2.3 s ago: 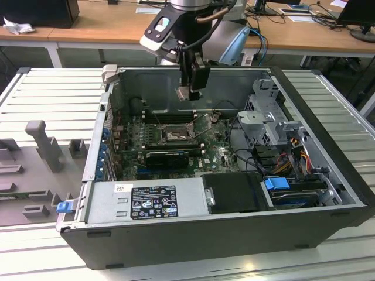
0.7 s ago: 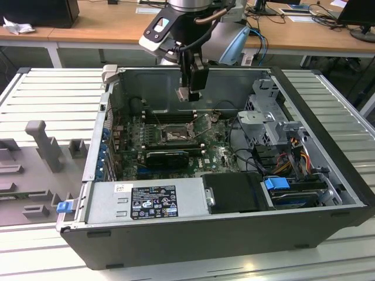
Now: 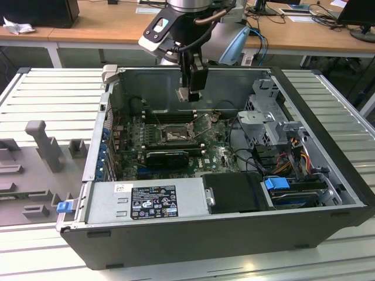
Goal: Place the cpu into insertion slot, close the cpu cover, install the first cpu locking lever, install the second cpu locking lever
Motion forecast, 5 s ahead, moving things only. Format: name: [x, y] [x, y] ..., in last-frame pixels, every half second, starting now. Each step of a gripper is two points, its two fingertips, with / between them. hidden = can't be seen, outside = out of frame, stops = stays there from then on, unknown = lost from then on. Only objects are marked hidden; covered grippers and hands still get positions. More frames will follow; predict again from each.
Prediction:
silver cpu chip: [189, 94] [189, 95] [189, 96] [189, 97] [189, 98] [189, 99] [188, 100] [188, 103] [187, 106] [186, 109] [186, 111]
gripper: [193, 101]/[188, 89] [192, 102]/[189, 90] [192, 103]/[189, 91] [192, 105]/[189, 92] [192, 106]/[189, 94] [191, 107]/[189, 95] [191, 108]/[189, 96] [190, 111]/[189, 98] [189, 114]/[188, 102] [188, 117]/[187, 105] [187, 119]/[186, 107]

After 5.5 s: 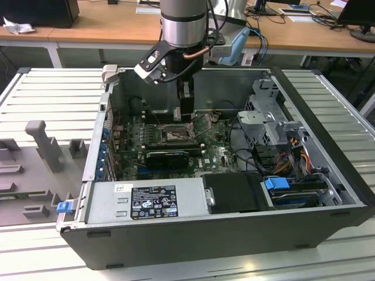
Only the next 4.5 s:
silver cpu chip: [184, 114] [183, 117] [182, 119] [180, 120] [179, 122] [179, 126] [178, 128] stops
metal cpu cover frame: [201, 125] [201, 125] [201, 125] [201, 125] [201, 125] [201, 125] [192, 128] [181, 130] stops
gripper: [186, 122]/[184, 109] [185, 125]/[183, 113] [184, 126]/[182, 114] [182, 128]/[180, 116] [180, 131]/[179, 118] [180, 134]/[178, 122] [178, 136]/[177, 124] [177, 137]/[176, 125] stops

